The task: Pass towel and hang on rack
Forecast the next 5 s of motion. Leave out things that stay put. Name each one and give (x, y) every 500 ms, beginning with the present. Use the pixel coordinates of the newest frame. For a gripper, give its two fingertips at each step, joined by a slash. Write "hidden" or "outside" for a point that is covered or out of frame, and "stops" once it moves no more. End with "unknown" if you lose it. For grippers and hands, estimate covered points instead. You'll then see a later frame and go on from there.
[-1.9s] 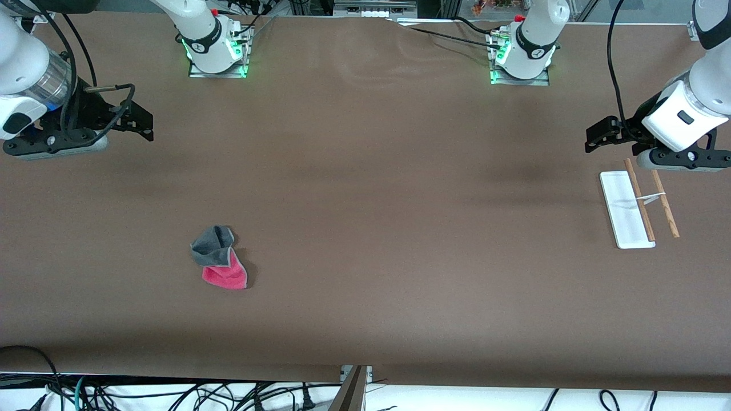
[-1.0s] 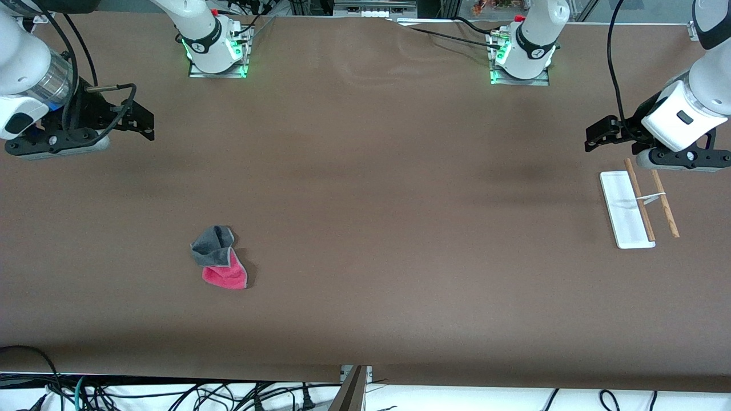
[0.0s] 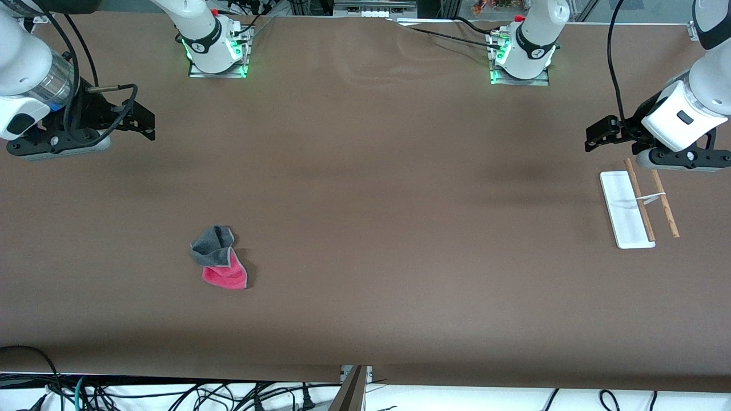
robot's right gripper: (105, 143)/(151, 137) (106, 142)/(152, 136) (136, 170)/(178, 163) (192, 242)/(227, 230) (212, 280)/(242, 260) (221, 282)/(247, 261) (220, 279)/(244, 260) (221, 274)/(242, 257) (223, 268)/(241, 254) (227, 256)/(238, 247) (223, 250)/(224, 250)

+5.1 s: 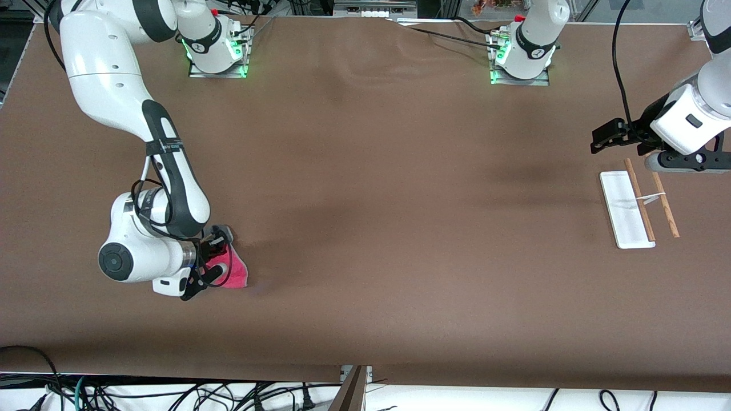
pink and grey towel: (220, 258) (222, 255) (227, 229) (233, 203) (260, 177) (306, 151) (369, 134) (407, 130) (406, 134) (409, 136) (411, 143)
robot's left gripper: (593, 149)/(636, 150) (593, 149)/(636, 150) (593, 149)/(636, 150) (592, 149)/(635, 150) (577, 142)/(616, 145) (538, 134)/(570, 147) (487, 137)/(502, 165) (465, 140)/(463, 177) (463, 148)/(456, 185) (447, 160)/(438, 195) (417, 156)/(412, 177)
robot's right gripper: (222, 250)/(222, 250) (215, 242)/(216, 242) (206, 228)/(206, 227) (212, 195)/(213, 194) (234, 144)/(235, 144) (297, 126)/(298, 126) (379, 108)/(379, 108) (421, 101)/(422, 101) (425, 105)/(425, 105) (428, 105)/(429, 105) (440, 117)/(441, 117)

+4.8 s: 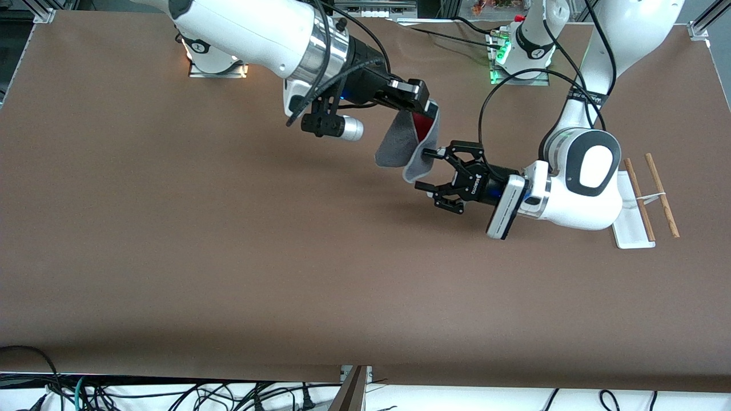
pink and grey towel: (409, 142) (416, 145) (418, 145) (419, 145) (419, 145) (417, 145) (416, 145) (417, 145) (419, 143) (421, 142) (429, 158)
robot's left gripper: (424, 152)/(416, 184) (416, 161)/(413, 172) (422, 166)/(416, 191) (445, 159)/(432, 185) (445, 163)/(430, 189) (434, 171)/(418, 195) (418, 164)/(405, 181) (416, 165)/(403, 181) (426, 172)/(412, 184) (424, 164)/(413, 172) (419, 166)/(419, 166)

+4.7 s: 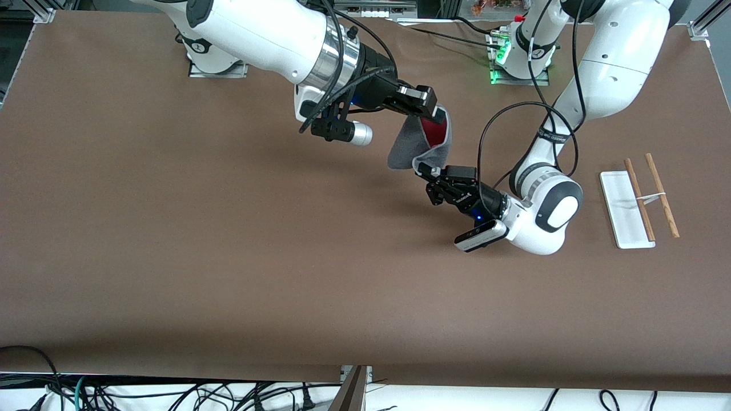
pink and grey towel: (421, 142) (434, 167) (447, 193) (489, 209) (572, 207) (624, 190) (641, 185) (651, 185) (649, 185) (642, 187) (642, 187)
robot's left gripper: (420, 165)/(417, 168) (420, 166)/(419, 166) (441, 174)/(441, 175) (487, 173)/(486, 173) (596, 176)/(596, 176) (668, 163)/(668, 163) (698, 162)/(699, 162) (712, 181)/(712, 182) (703, 187)/(705, 192) (722, 178)/outside (718, 175)/outside
robot's right gripper: (441, 119)/(442, 119) (441, 119)/(442, 119) (428, 120)/(450, 122) (392, 131)/(425, 136) (277, 155)/(311, 154) (162, 188)/(203, 185) (111, 184)/(153, 182) (109, 182)/(151, 180) (103, 182)/(147, 180) (101, 182)/(145, 181) (91, 184)/(136, 182)

